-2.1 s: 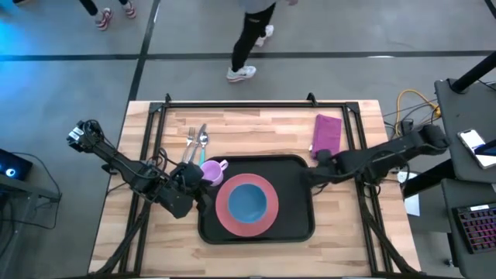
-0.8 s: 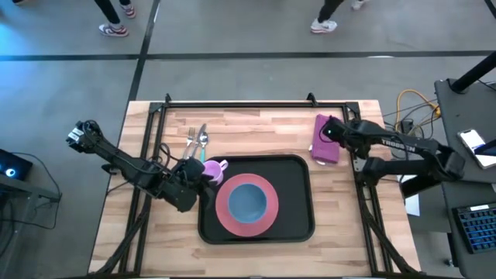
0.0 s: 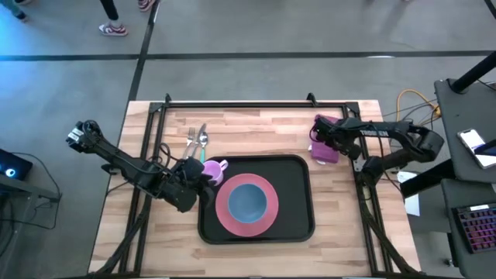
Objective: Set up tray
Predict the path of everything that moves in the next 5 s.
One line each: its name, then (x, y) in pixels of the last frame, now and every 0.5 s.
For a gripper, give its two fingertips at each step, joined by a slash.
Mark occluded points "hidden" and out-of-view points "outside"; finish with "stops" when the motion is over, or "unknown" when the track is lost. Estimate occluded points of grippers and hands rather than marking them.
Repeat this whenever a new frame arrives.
purple cloth napkin: (325, 139) (319, 135) (313, 132) (307, 129) (309, 134) (311, 137) (310, 137) (308, 138) (302, 141) (303, 143) (306, 138)
robot's right gripper: (333, 147)/(339, 150) (321, 136)/(324, 138) (318, 135)/(319, 135) (313, 127)/(313, 127) (319, 140)/(321, 141) (312, 132)/(322, 134) (312, 126)/(323, 129) (310, 130)/(319, 132) (300, 131)/(303, 131) (300, 130)/(300, 130) (305, 125)/(305, 125)

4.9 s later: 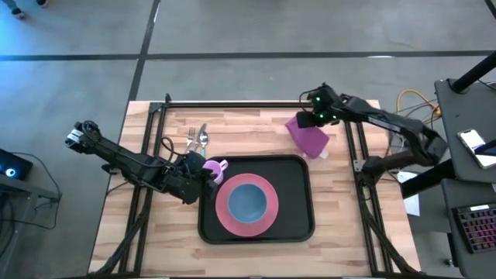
purple cloth napkin: (307, 136) (304, 143) (296, 177) (290, 196) (287, 193) (291, 193) (296, 193) (295, 188) (295, 192) (292, 189) (291, 189)
robot's right gripper: (304, 123)/(304, 123) (306, 136)/(306, 136) (301, 168)/(301, 168) (289, 183)/(289, 183) (290, 185)/(290, 185) (289, 195)/(289, 195) (302, 187)/(302, 187) (299, 174)/(299, 175) (303, 182)/(303, 182) (293, 180)/(299, 176) (294, 203)/(295, 195)

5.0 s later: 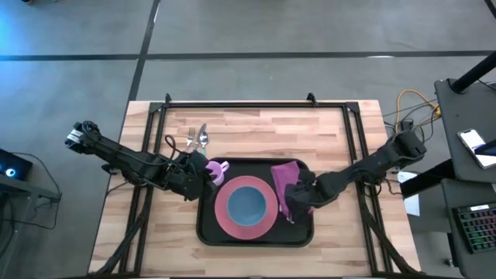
robot's left gripper: (214, 171)/(217, 175) (213, 172)/(217, 176) (212, 173)/(215, 177) (202, 153)/(207, 156) (189, 145)/(194, 147) (181, 145)/(186, 145) (182, 141)/(187, 142) (183, 142)/(187, 142) (179, 140)/(183, 141) (182, 142)/(187, 142) (185, 141)/(189, 141)
robot's right gripper: (294, 203)/(295, 195) (291, 213)/(291, 211) (281, 208)/(282, 205) (283, 175)/(288, 170) (284, 160)/(291, 155) (283, 161)/(290, 156) (284, 159)/(290, 154) stops

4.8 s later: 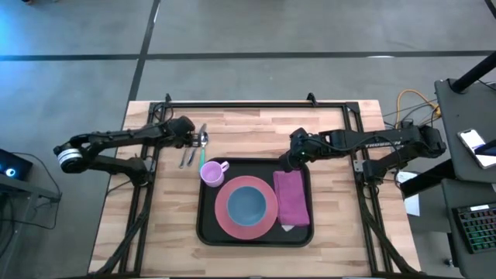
metal fork: (188, 145) (188, 145) (188, 146) (188, 146) (188, 143) (196, 137) (224, 137) (252, 140) (271, 144) (277, 147) (284, 153)
robot's left gripper: (185, 140)/(189, 141) (186, 143)/(191, 143) (185, 146)/(189, 146) (184, 147)/(188, 147) (186, 145)/(186, 145) (193, 134)/(193, 134) (216, 120)/(216, 120) (256, 142)/(256, 142) (275, 142)/(275, 143) (278, 144)/(278, 144) (279, 144)/(279, 144)
robot's right gripper: (285, 156)/(291, 152) (286, 157)/(292, 154) (286, 157)/(292, 154) (286, 157)/(292, 154) (286, 157)/(292, 154) (286, 157)/(291, 154) (287, 150)/(292, 148) (286, 151)/(288, 150) (287, 140)/(292, 139) (284, 138)/(289, 137) (286, 136)/(287, 136)

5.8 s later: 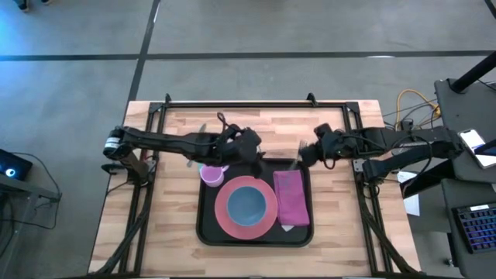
metal fork: (295, 164) (290, 196) (287, 201) (283, 197) (285, 195) stops
robot's left gripper: (258, 143)/(265, 151) (248, 151)/(255, 159) (243, 158)/(250, 167) (240, 158)/(247, 167) (236, 156)/(243, 166) (233, 153)/(241, 162) stops
robot's right gripper: (299, 152)/(299, 152) (290, 192)/(290, 192) (282, 195)/(282, 195) (281, 186)/(281, 186) (283, 186)/(283, 186) (285, 181)/(289, 179) (296, 180)/(300, 177) (291, 178)/(296, 175) (287, 176)/(291, 173) (287, 176)/(288, 174) (282, 172)/(283, 171)

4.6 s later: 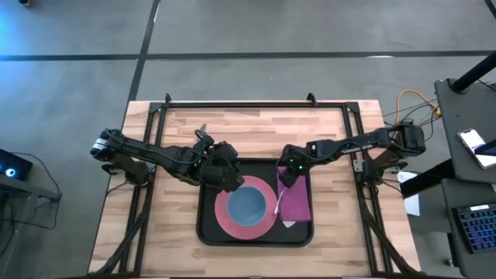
metal fork: (284, 191) (286, 192) (290, 193) (294, 195) (296, 192) (294, 192) (293, 193) (292, 193) (290, 195) (286, 198) (284, 201)
robot's left gripper: (231, 152)/(239, 161) (230, 150)/(237, 159) (227, 148)/(235, 156) (227, 148)/(235, 155) (226, 146)/(235, 154) (226, 145)/(235, 153) (225, 143)/(234, 150) (225, 142)/(233, 149) (225, 142)/(233, 149) (225, 142)/(233, 150) (217, 147)/(225, 155)
robot's right gripper: (286, 176)/(288, 174) (282, 171)/(282, 171) (279, 179)/(279, 179) (283, 170)/(283, 170) (284, 177)/(284, 177) (282, 175)/(282, 174) (282, 170)/(283, 165) (300, 181)/(300, 176) (299, 194)/(299, 188) (288, 200)/(288, 195) (286, 203)/(286, 198)

